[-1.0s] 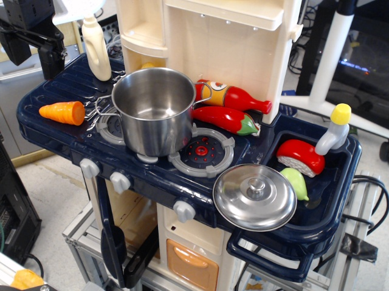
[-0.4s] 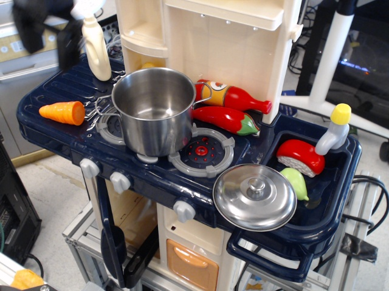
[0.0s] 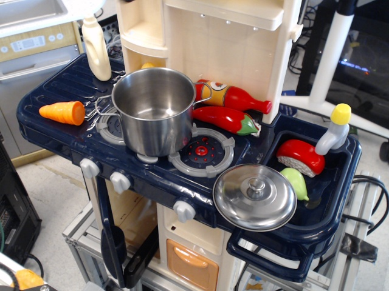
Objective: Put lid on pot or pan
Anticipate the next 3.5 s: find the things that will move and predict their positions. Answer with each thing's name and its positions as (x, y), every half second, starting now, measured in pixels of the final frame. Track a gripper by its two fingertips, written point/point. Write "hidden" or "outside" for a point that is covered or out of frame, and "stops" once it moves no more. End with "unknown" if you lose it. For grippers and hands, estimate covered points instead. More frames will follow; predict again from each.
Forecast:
silver metal lid: (255, 197) (255, 197) (255, 197) (255, 197) (255, 198) (245, 185) (203, 136) (162, 88)
black robot gripper: outside (216, 113)/(274, 132) (247, 172)/(298, 190) (233, 183)/(279, 197) (237, 190)/(272, 201) (237, 179)/(257, 185) (195, 129)/(213, 135) (153, 78)/(169, 85)

